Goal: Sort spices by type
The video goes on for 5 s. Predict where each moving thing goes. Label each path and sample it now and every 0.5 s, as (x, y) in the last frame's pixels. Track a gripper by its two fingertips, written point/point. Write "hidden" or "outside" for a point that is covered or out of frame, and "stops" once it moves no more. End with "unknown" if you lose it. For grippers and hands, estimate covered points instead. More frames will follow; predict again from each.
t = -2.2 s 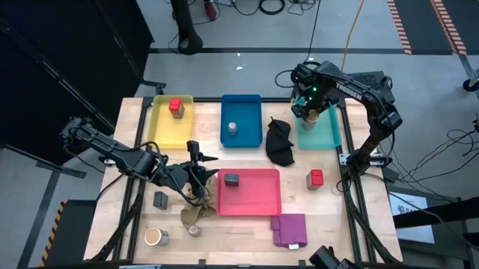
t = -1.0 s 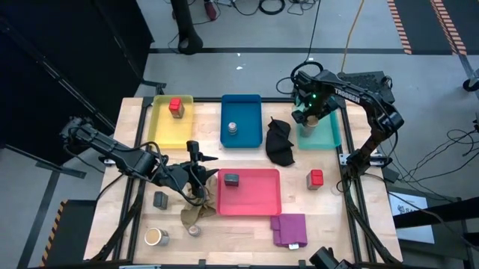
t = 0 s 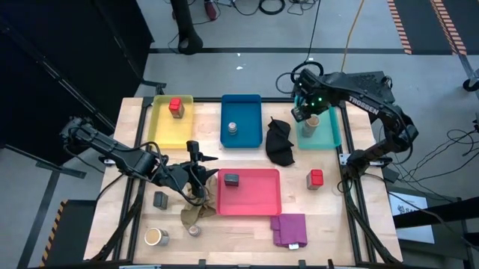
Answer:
robot's right gripper: (304, 116)/(312, 113) (308, 123)/(308, 123) (317, 123)/(317, 123) (313, 134)/(313, 134) (322, 133)/(322, 133) (328, 122)/(328, 122) (313, 117)/(313, 117) (314, 120)/(314, 120) (314, 120)/(314, 120) (313, 120)/(313, 120) (315, 124)/(315, 124)

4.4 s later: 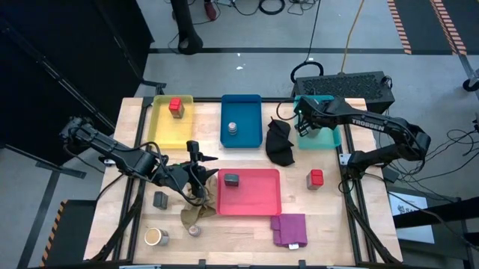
robot's right gripper: (313, 120)/(313, 120) (313, 122)/(313, 122) (315, 125)/(315, 125) (316, 120)/(316, 120) (314, 121)/(314, 121) (321, 128)/(321, 128) (316, 120)/(316, 120) (314, 121)/(314, 121) (316, 124)/(316, 124) (329, 131)/(329, 131) (323, 126)/(323, 126)

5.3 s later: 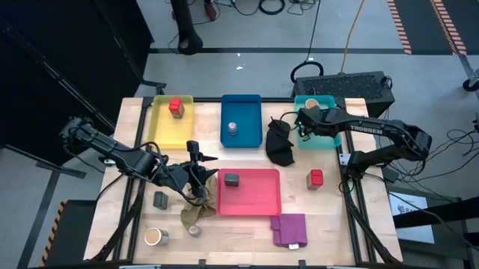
robot's left gripper: (218, 158)/(219, 169) (218, 158)/(219, 169) (218, 159)/(220, 169) (217, 172)/(219, 183) (216, 176)/(219, 186) (205, 198)/(208, 206) (176, 209)/(182, 216) (163, 206)/(171, 211) (156, 205)/(164, 210) (158, 199)/(162, 202) (154, 193)/(158, 194)
robot's right gripper: (319, 125)/(319, 125) (319, 127)/(319, 127) (289, 133)/(289, 133) (279, 146)/(279, 146) (276, 140)/(276, 140) (276, 147)/(276, 147) (276, 152)/(276, 152) (276, 147)/(276, 147) (276, 139)/(276, 139) stops

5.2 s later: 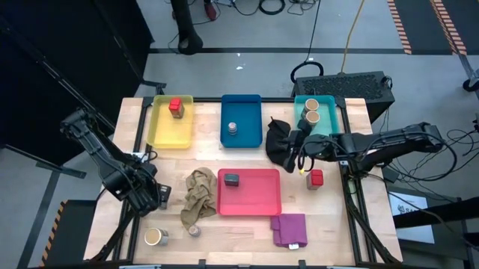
robot's left gripper: (154, 192)/(159, 193) (150, 196)/(163, 199) (152, 196)/(165, 199) (155, 199)/(161, 201) (170, 189)/(175, 193) (217, 186)/(219, 192) (230, 184)/(232, 190) (246, 186)/(246, 192) (249, 178)/(250, 184) stops
robot's right gripper: (275, 142)/(275, 142) (274, 142)/(274, 142) (274, 142)/(274, 142) (274, 142)/(274, 142) (283, 150)/(283, 150) (294, 164)/(294, 164) (300, 169)/(300, 169) stops

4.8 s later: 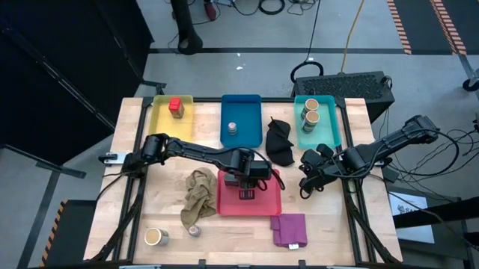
robot's left gripper: (251, 175)/(251, 181) (252, 174)/(252, 182) (255, 167)/(255, 176) (253, 179)/(252, 188) (234, 185)/(234, 186) (235, 180)/(235, 180) (239, 180)/(239, 180) (236, 186)/(236, 186) (227, 199)/(227, 199) (197, 215)/(197, 215) (189, 223)/(189, 223)
robot's right gripper: (299, 168)/(299, 168) (299, 167)/(299, 167) (299, 167)/(299, 167) (299, 166)/(299, 166) (298, 166)/(298, 166) (298, 166)/(298, 166) (298, 166)/(298, 166) (298, 166)/(298, 166) (293, 164)/(293, 164) (285, 162)/(285, 162) (275, 160)/(275, 160)

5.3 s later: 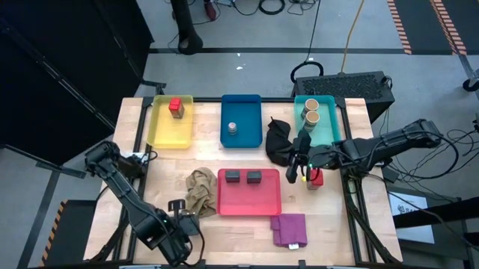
robot's left gripper: (189, 228)/(189, 233) (195, 225)/(196, 239) (192, 223)/(193, 237) (195, 224)/(196, 237) (195, 224)/(196, 237) (196, 227)/(197, 240) (195, 229)/(196, 239) (205, 201)/(204, 212) (239, 132)/(238, 142) (245, 119)/(247, 128) (245, 126)/(245, 134)
robot's right gripper: (274, 153)/(274, 153) (274, 147)/(274, 147) (274, 149)/(274, 149) (275, 149)/(275, 149) (275, 149)/(275, 149) (275, 149)/(275, 149) (275, 149)/(275, 149) (276, 150)/(276, 150) (291, 150)/(291, 150) stops

